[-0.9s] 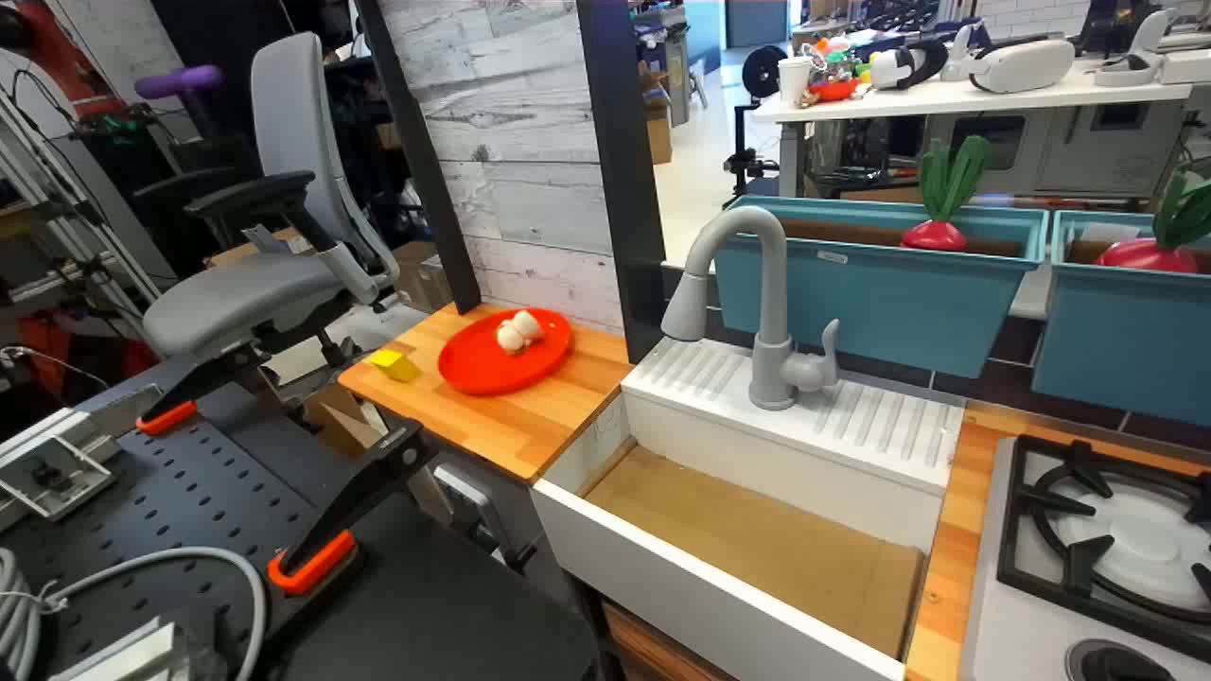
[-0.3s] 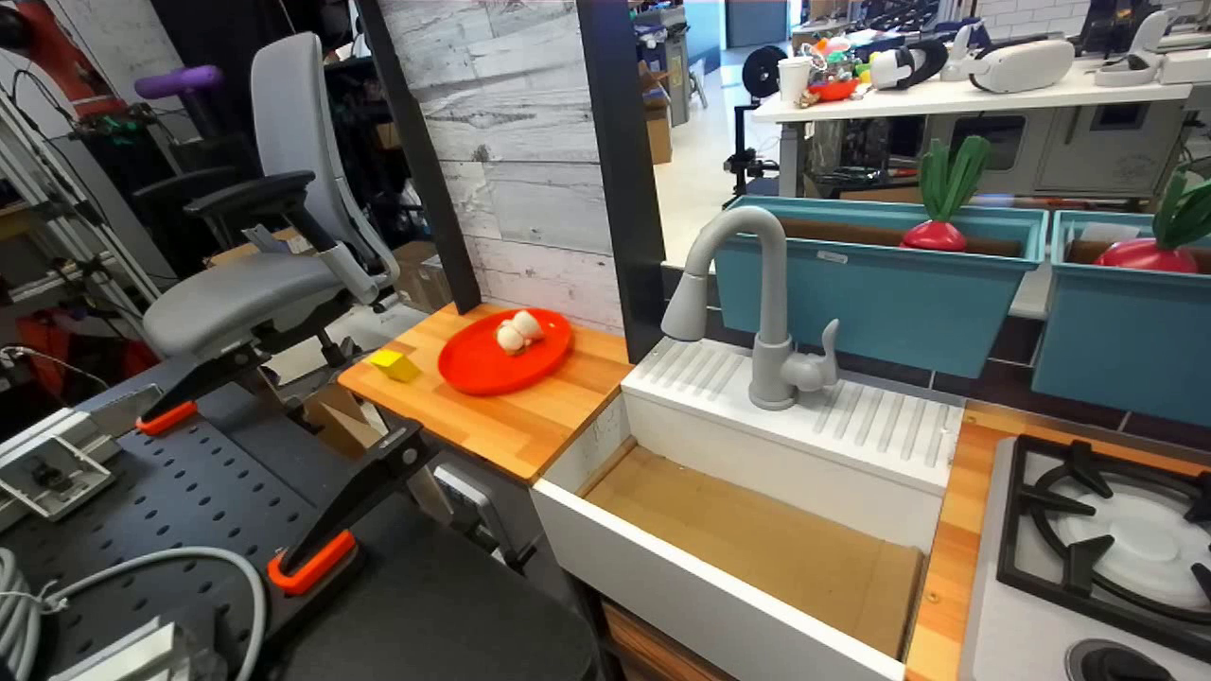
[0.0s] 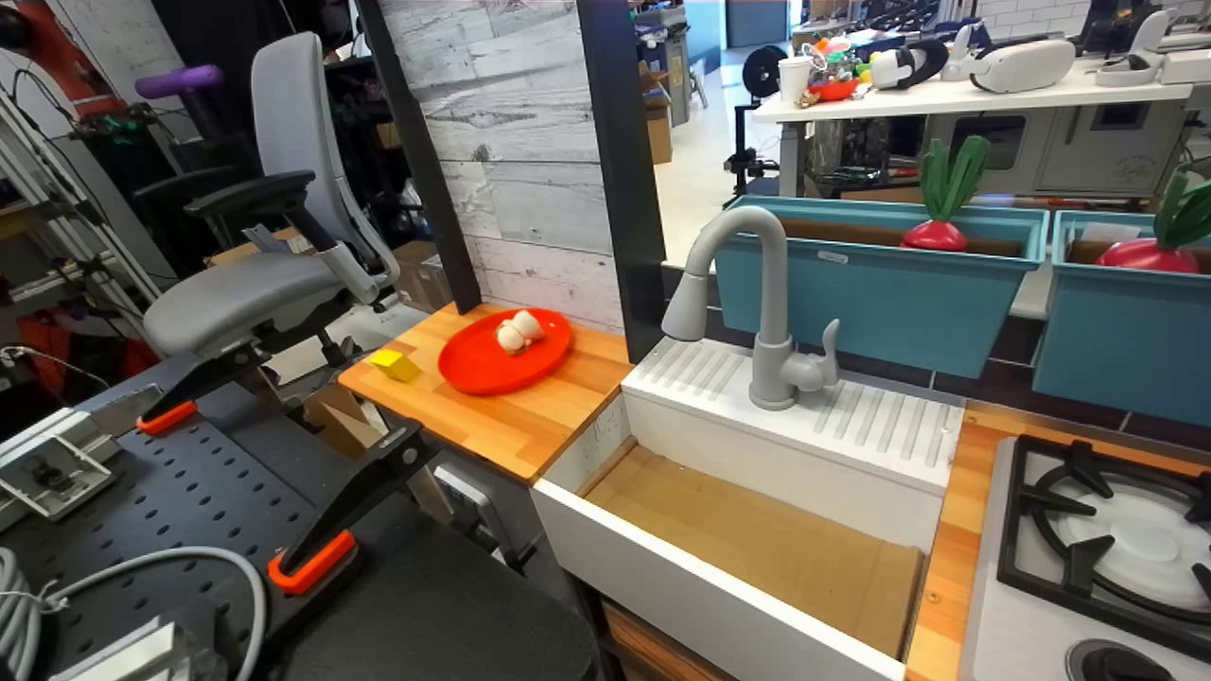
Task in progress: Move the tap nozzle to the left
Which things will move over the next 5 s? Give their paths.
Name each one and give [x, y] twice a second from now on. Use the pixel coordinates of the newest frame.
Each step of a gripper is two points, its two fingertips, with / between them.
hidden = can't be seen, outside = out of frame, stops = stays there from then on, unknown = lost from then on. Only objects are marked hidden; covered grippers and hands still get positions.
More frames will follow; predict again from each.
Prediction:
gripper: outside outside outside [573, 58]/[529, 54] [664, 146]/[607, 134] [699, 243]/[639, 220] [727, 279]/[669, 253] [717, 285]/[695, 274] [702, 279]/[690, 268] [693, 269]/[685, 257] [691, 259]/[687, 247]

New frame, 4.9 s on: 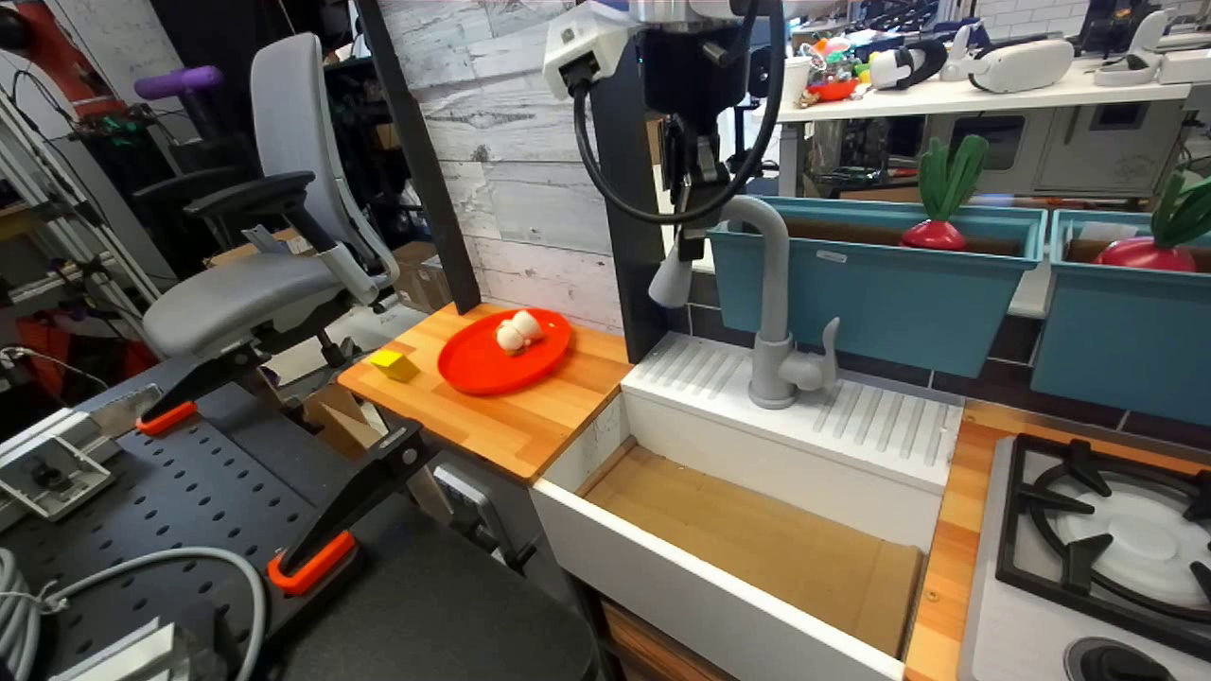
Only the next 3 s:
gripper: [692, 260]/[687, 248] [690, 254]/[688, 241] [693, 237]/[692, 208] [691, 229]/[689, 176] [680, 219]/[670, 167] [655, 134]/[621, 92] [510, 128]/[464, 105]

